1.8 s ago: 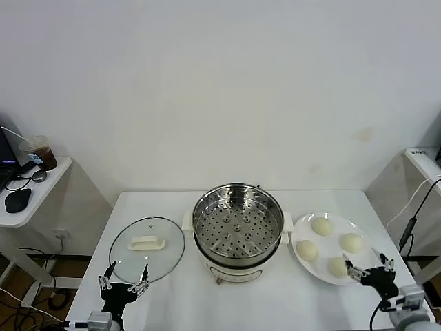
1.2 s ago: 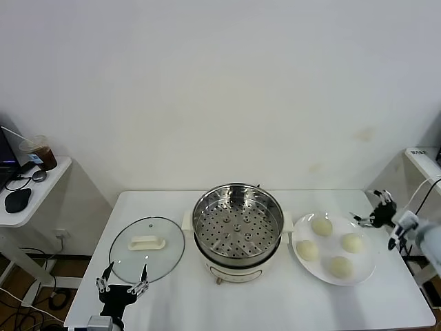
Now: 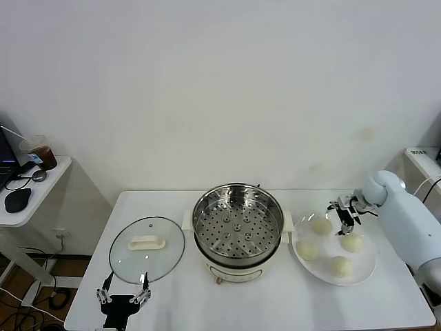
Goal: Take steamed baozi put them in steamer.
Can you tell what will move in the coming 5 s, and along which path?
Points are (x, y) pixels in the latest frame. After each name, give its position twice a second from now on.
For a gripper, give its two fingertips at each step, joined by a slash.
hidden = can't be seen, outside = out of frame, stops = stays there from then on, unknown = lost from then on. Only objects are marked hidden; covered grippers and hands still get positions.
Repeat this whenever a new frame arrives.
white steamed baozi: (322, 226) (322, 226) (322, 225) (322, 224) (324, 216) (298, 188) (259, 176) (240, 188) (236, 199) (233, 203) (232, 205)
robot's right gripper: (325, 214)/(334, 235) (320, 215)/(328, 236) (317, 216)/(324, 237) (320, 219)/(325, 235) (321, 210)/(326, 225) (290, 178)/(296, 193) (243, 171)/(257, 183) (230, 188)/(247, 194) (228, 199)/(246, 203) (225, 202)/(245, 207) (224, 184)/(248, 195)

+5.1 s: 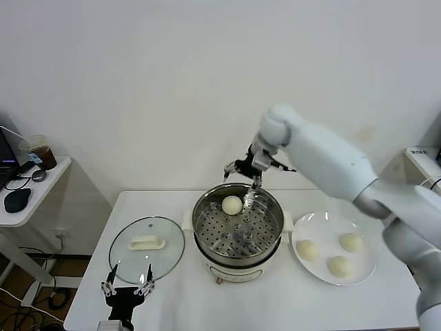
white steamed baozi: (307, 250) (307, 250) (307, 250) (307, 250) (307, 250) (307, 250) (307, 249) (313, 241) (296, 230) (262, 220) (227, 210)
robot's left gripper: (117, 265)/(149, 264) (114, 263)/(146, 262) (112, 263)/(144, 262) (113, 267)/(145, 266) (113, 268)/(145, 267) (114, 269)/(145, 268) (114, 269)/(146, 268) (118, 267)/(149, 266) (120, 260)/(151, 260) (121, 257)/(153, 257) (120, 257)/(152, 255)
robot's right gripper: (227, 176)/(249, 189) (278, 163)/(289, 186) (317, 198)/(326, 222) (317, 227)/(325, 251) (306, 236)/(313, 259) (303, 239)/(309, 262) (303, 241)/(308, 261) (311, 237)/(315, 253) (305, 203)/(310, 220) (260, 194)/(266, 211) (223, 207)/(229, 224)

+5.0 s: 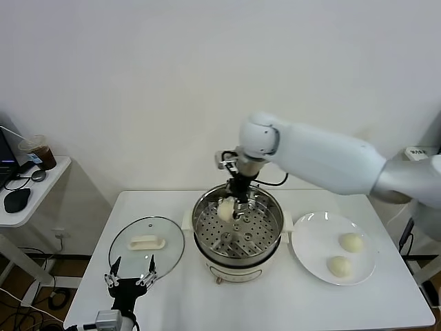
white steamed baozi: (227, 210) (216, 216) (209, 221) stops
white steamed baozi: (340, 266) (340, 266) (340, 266) (340, 266) (340, 266) (340, 266) (340, 266) (340, 266) (340, 266) (340, 265) (337, 255)
robot's left gripper: (120, 257)/(152, 255) (120, 256)/(152, 255) (120, 256)/(152, 255) (118, 256)/(150, 255) (115, 256)/(147, 254) (114, 261)/(146, 259) (113, 265)/(145, 263) (114, 267)/(145, 265) stops
robot's right gripper: (223, 207)/(229, 224) (209, 214)/(214, 230) (207, 217)/(212, 234) (218, 201)/(226, 224) (284, 186)/(294, 211) (332, 227)/(343, 253) (346, 246)/(357, 271) (338, 252)/(349, 276) (337, 255)/(347, 280) (337, 259)/(344, 277) (339, 254)/(343, 267)

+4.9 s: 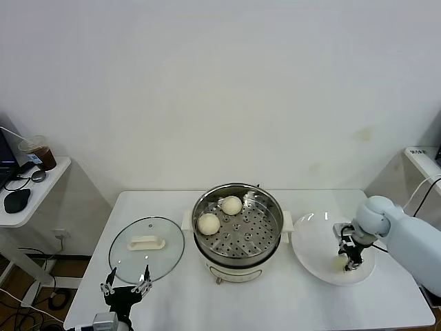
white steamed baozi: (342, 263) (316, 223) (287, 193) (255, 205) (243, 229) (235, 244) stops
robot's left gripper: (116, 267)/(147, 265) (116, 263)/(147, 260) (114, 259)/(146, 257) (112, 258)/(144, 254) (110, 258)/(143, 255) (111, 258)/(144, 254) (111, 257)/(143, 254) (110, 254)/(143, 251) (110, 259)/(143, 255) (113, 263)/(145, 260) (114, 265)/(145, 262)
robot's right gripper: (339, 257)/(344, 270) (322, 218)/(326, 231) (277, 185)/(284, 196) (244, 206)/(258, 213) (230, 235)/(244, 236) (225, 247)/(242, 247) (225, 227)/(253, 232) (271, 181)/(287, 204) (329, 199)/(336, 222) (348, 225)/(354, 247) (350, 231)/(356, 253)

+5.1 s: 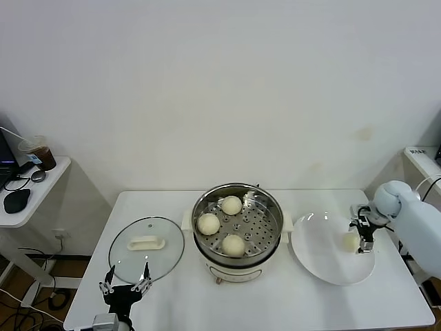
white steamed baozi: (351, 242) (351, 242) (352, 241) (354, 233) (316, 190) (295, 198) (274, 207) (253, 216) (254, 220) stops
robot's left gripper: (114, 265)/(146, 262) (115, 265)/(146, 263) (115, 266)/(146, 263) (118, 263)/(150, 261) (116, 256)/(148, 254) (115, 253)/(148, 251) (113, 252)/(145, 249) (112, 253)/(144, 250) (111, 253)/(144, 250) (112, 255)/(145, 252) (109, 252)/(142, 249)
robot's right gripper: (349, 231)/(356, 253) (346, 232)/(352, 254) (347, 237)/(351, 250) (350, 230)/(352, 239) (310, 187)/(312, 197) (264, 192)/(267, 202) (251, 205)/(255, 215) (250, 213)/(254, 223) (250, 207)/(259, 229) (248, 174)/(252, 199) (284, 110)/(266, 132)

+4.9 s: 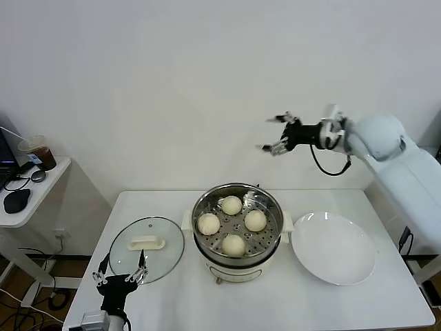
robot's left gripper: (109, 254)/(142, 250) (111, 250)/(143, 247) (100, 239)/(133, 241) (113, 225)/(131, 239) (134, 226)/(137, 243) (136, 230)/(139, 247) (136, 231)/(140, 247) (138, 227)/(142, 243) (136, 223)/(141, 239) (136, 218)/(141, 234) (137, 220)/(141, 231)
robot's right gripper: (270, 116)/(257, 141) (341, 134)/(315, 141) (353, 199)/(327, 197) (347, 219)/(321, 216) (342, 228)/(316, 226) (344, 233)/(318, 230) (344, 233)/(318, 231) (343, 235)/(318, 232) (343, 237)/(317, 235) stops

